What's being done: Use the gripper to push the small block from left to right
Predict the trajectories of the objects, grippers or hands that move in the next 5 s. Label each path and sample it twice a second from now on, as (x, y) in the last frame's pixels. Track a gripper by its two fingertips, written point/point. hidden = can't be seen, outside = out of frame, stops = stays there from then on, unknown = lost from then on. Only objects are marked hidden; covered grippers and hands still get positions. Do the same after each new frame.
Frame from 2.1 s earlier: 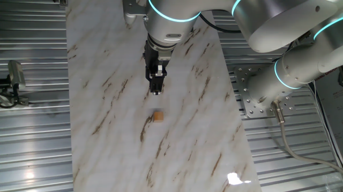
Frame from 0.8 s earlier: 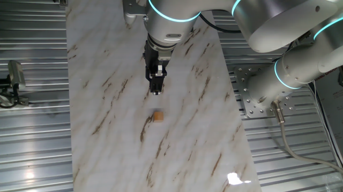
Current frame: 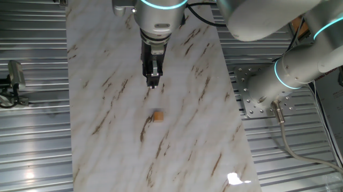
gripper: (151, 86)/(148, 69) (150, 81)/(150, 75) (150, 78)/(150, 78) (150, 78)/(150, 78) (150, 79)/(150, 79) (147, 81)/(147, 81) (146, 84)/(146, 84) (146, 88)/(146, 88) (147, 95)/(147, 95) (148, 98)/(148, 98) (151, 98)/(151, 98)

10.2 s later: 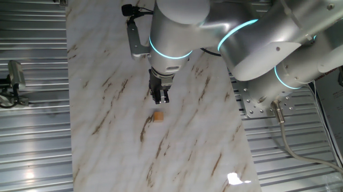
gripper: (156, 98)/(156, 98) (155, 98)/(155, 98) (154, 99)/(154, 99) (153, 102)/(153, 102) (153, 102)/(153, 102) (154, 102)/(154, 102) (151, 106)/(151, 106) (150, 106)/(150, 106) (148, 106)/(148, 106) (152, 106)/(152, 106) (151, 106)/(151, 106)

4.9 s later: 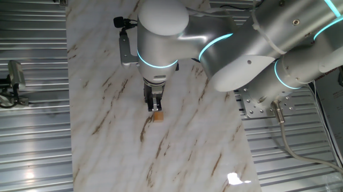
small wooden block: (158, 116) (158, 116) (158, 116) (158, 116) (158, 116) (158, 116) (158, 116) (158, 118) (158, 120) (159, 123) (159, 123)
gripper: (151, 106)/(151, 106) (151, 106)/(151, 106) (151, 106)/(151, 106) (151, 106)/(151, 106) (151, 106)/(151, 106) (156, 105)/(156, 105) (161, 105)/(161, 105) (160, 110)/(160, 110) (160, 116)/(160, 116) (161, 118)/(161, 118) (160, 114)/(160, 114)

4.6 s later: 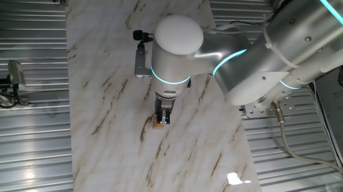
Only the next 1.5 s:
gripper: (161, 118)/(161, 118) (160, 114)/(160, 114) (160, 109)/(160, 109) (160, 109)/(160, 109)

